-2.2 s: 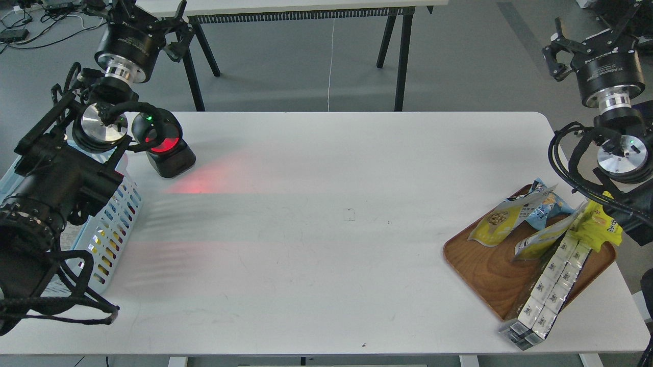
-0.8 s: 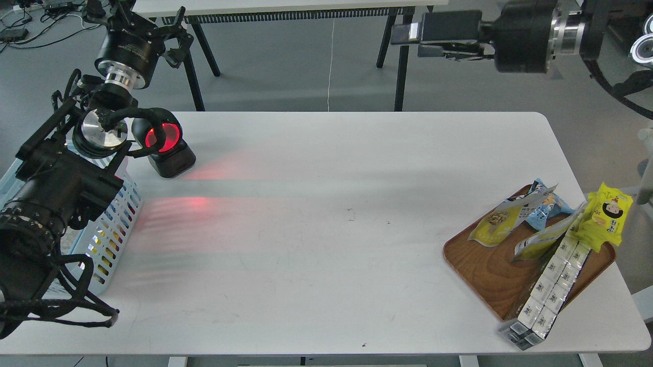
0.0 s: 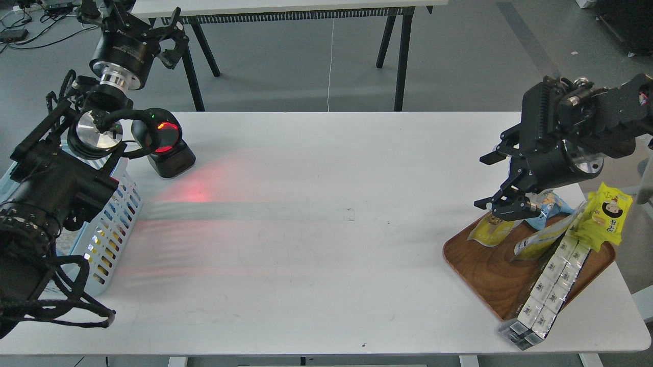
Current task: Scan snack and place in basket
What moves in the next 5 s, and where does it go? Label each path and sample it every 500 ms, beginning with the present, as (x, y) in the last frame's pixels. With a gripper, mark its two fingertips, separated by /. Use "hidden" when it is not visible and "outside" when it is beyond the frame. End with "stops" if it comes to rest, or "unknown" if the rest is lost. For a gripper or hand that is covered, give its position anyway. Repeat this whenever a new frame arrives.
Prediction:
yellow and white snack pouch: (508, 217) (508, 217) (507, 215) (504, 210) (501, 205) (437, 152) (359, 144) (302, 163) (286, 176) (297, 181) (308, 188)
robot's left gripper: outside/(186, 13) outside/(186, 15) outside/(184, 20) outside/(184, 20) outside/(182, 19) outside/(178, 17) outside/(176, 17) outside/(171, 15) stops
robot's right gripper: (478, 204)/(484, 165) (518, 230)/(519, 196) (515, 219)/(516, 196) (513, 207)/(513, 207) (514, 198)/(514, 198) (455, 132)/(455, 132) (372, 129)/(372, 129) (311, 146)/(311, 146) (295, 165)/(295, 165) (303, 169)/(303, 169) (316, 179)/(316, 178)

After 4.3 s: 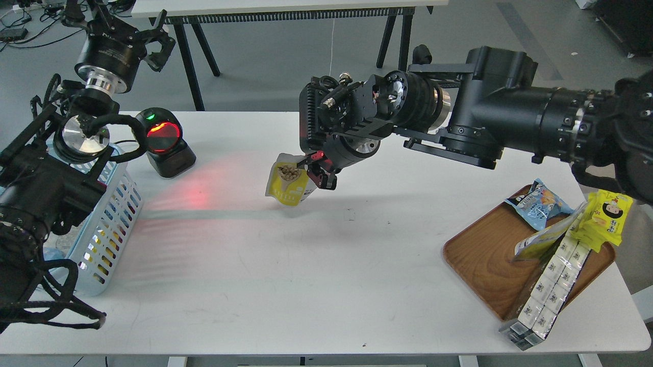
yellow and white snack pouch: (293, 179) (305, 186) (316, 193) (321, 194) (321, 194) (321, 194) (321, 194) (321, 194) (321, 194) (322, 191) (280, 177)
robot's left gripper: outside/(172, 15) outside/(171, 15) outside/(170, 15) outside/(168, 14) outside/(172, 3) outside (357, 50)/(324, 42) (362, 170)/(347, 136) (339, 170)/(332, 154) (334, 174)/(334, 173) (330, 169)/(330, 169)
robot's right gripper: (303, 167)/(303, 167) (316, 182)/(316, 181) (316, 179)/(316, 177) (302, 184)/(300, 154) (330, 96)/(354, 56) (438, 1)/(456, 22) outside (616, 14)/(556, 44) (600, 12)/(540, 42) (600, 10)/(540, 40) (611, 4)/(549, 34)

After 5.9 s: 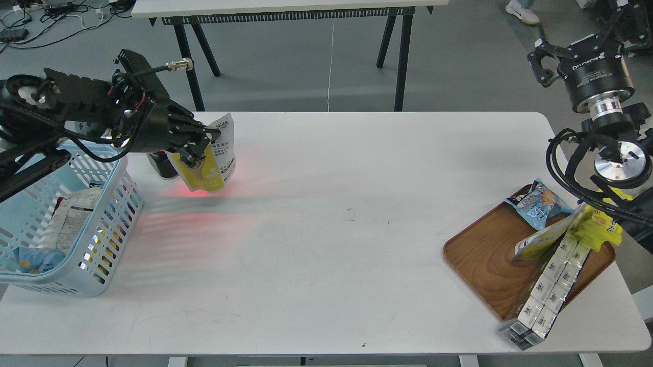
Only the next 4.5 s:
yellow and white snack pouch: (205, 154) (207, 157) (212, 162) (215, 159) (172, 141) (74, 127) (45, 142) (75, 189) (84, 201) (84, 201)
robot's left gripper: (216, 132)/(216, 132) (214, 133)/(214, 133) (219, 139)/(219, 139) (231, 140)/(231, 140) (197, 124)/(197, 124) (67, 93)/(67, 93) (41, 114)/(39, 113) (75, 133)/(34, 101) outside/(106, 10) outside
robot's right gripper: outside/(545, 22) outside/(550, 16) outside/(550, 15) outside/(553, 14) outside/(551, 14) outside/(544, 17) outside/(542, 14) outside/(548, 10) outside outside

